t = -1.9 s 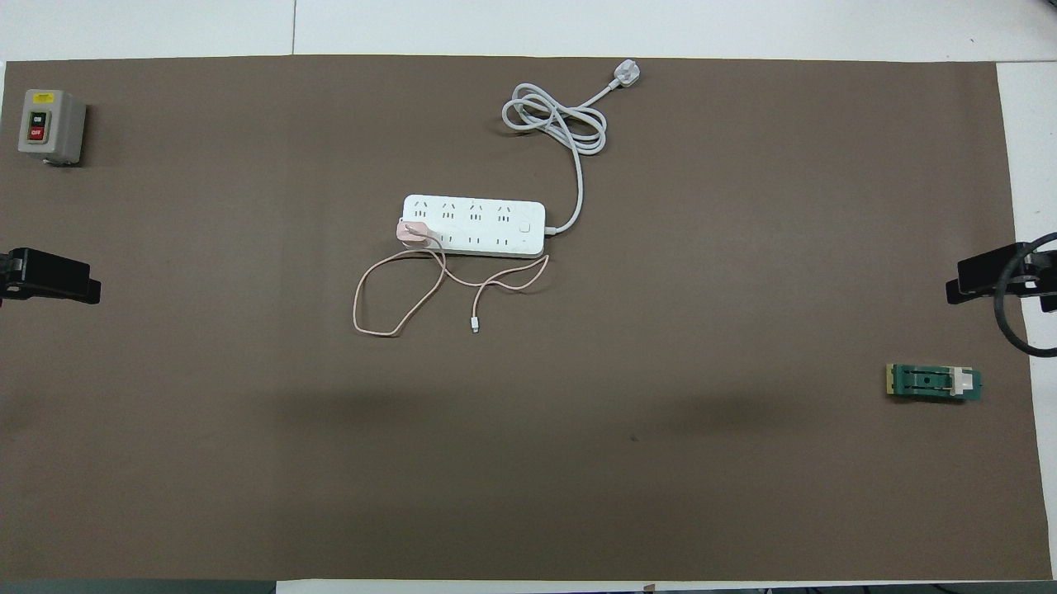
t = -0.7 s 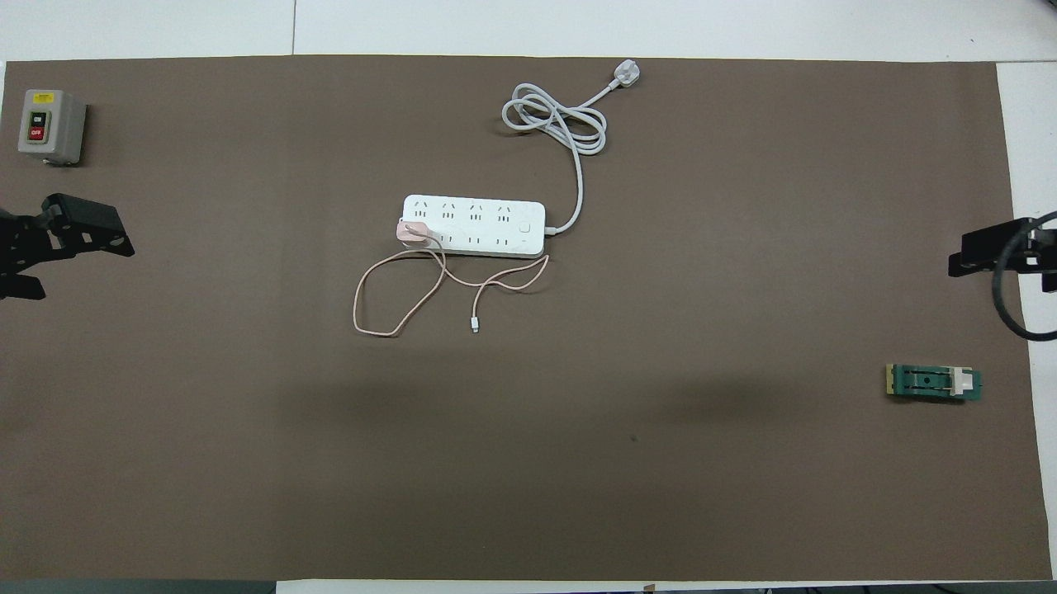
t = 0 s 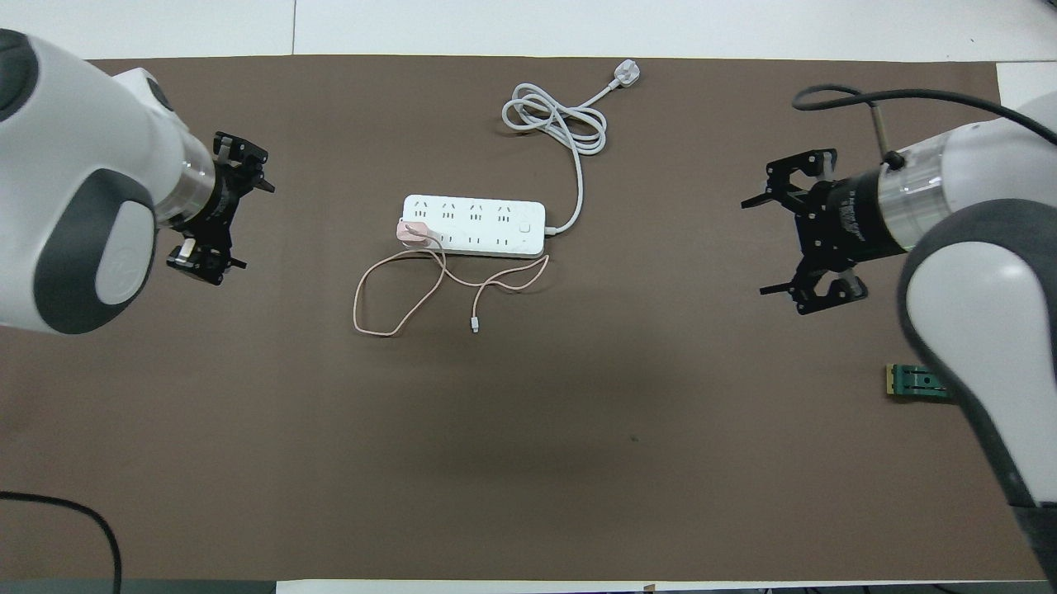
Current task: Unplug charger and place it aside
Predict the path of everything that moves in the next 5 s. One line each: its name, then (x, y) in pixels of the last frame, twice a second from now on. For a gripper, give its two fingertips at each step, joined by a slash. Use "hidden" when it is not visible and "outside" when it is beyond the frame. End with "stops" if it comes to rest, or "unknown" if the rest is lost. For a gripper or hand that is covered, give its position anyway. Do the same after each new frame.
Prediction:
robot's left gripper: (261, 190)/(234, 260) (326, 177)/(320, 243) (378, 179)/(376, 241) (390, 175)/(388, 236) (415, 194)/(411, 252) (414, 204)/(410, 261) (414, 208)/(410, 265) (415, 218)/(412, 261) (418, 226)/(416, 245) stops
robot's right gripper: (768, 287)/(749, 209) (611, 276)/(611, 206) (569, 258)/(569, 194) (541, 250)/(535, 186) (527, 260)/(521, 202) (525, 263)/(522, 207) (527, 260)/(520, 204) stops

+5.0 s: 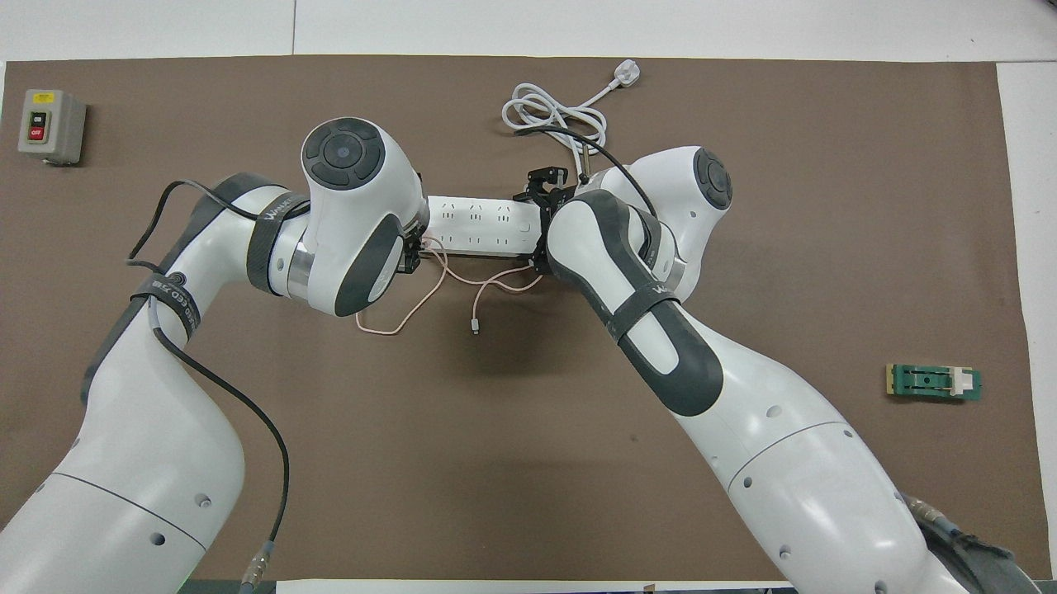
pink charger with cable: (413, 233) (410, 231) (373, 222) (336, 215) (257, 210) (177, 263) (176, 333) (199, 381) (201, 396) (206, 399) (208, 401)
robot's left gripper: (418, 226)/(416, 245) (417, 225)/(415, 244) (379, 212)/(376, 233) (347, 208)/(339, 229) (272, 200)/(255, 216) (198, 260)/(176, 269) (183, 337)/(163, 339) (207, 388)/(189, 388) (209, 399)/(191, 399) (213, 402)/(196, 402) (221, 401)/(191, 401)
robot's right gripper: (521, 254)/(517, 201) (521, 254)/(517, 201) (521, 254)/(517, 201) (521, 254)/(517, 199) (524, 245)/(519, 188) (609, 203)/(595, 136) (713, 224)/(675, 157) (818, 239)/(754, 193) (949, 252)/(867, 231) (979, 282)/(885, 276) (971, 262)/(880, 262)

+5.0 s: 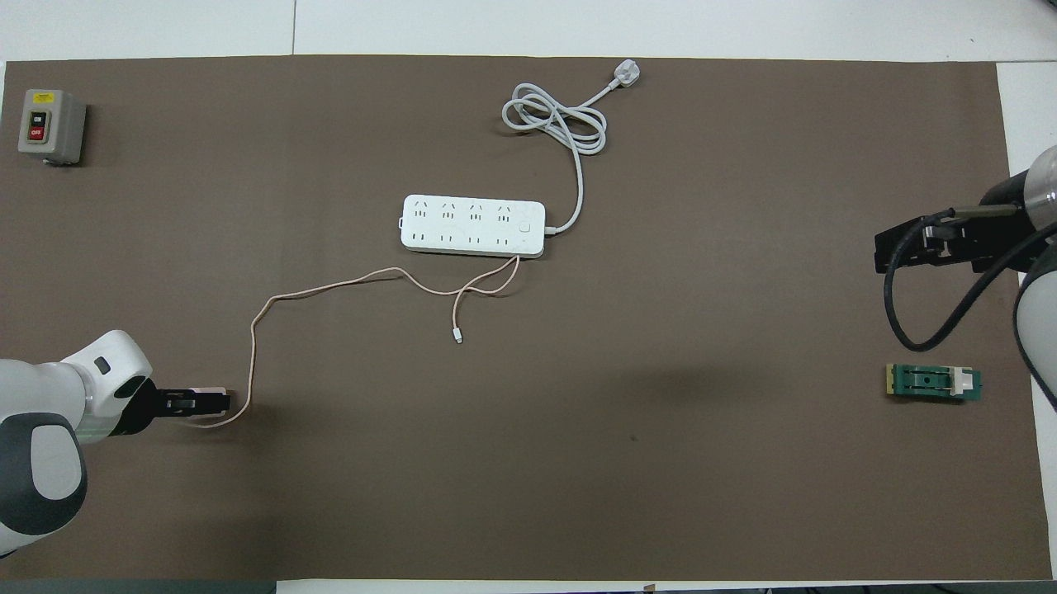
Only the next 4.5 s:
robot's left gripper: (222, 401)/(189, 401) (215, 387)/(163, 387) (162, 361)/(102, 363) (102, 327)/(31, 339) (63, 322)/outside (62, 285)/outside (98, 266)/(12, 278) (107, 266)/(20, 276) (110, 274)/(23, 284) (108, 278)/(21, 286)
robot's right gripper: (972, 262)/(881, 262) (959, 261)/(868, 263) (989, 256)/(898, 255) (1055, 267)/(966, 257) outside/(985, 263) outside/(973, 253) (1040, 247)/(952, 244) stops

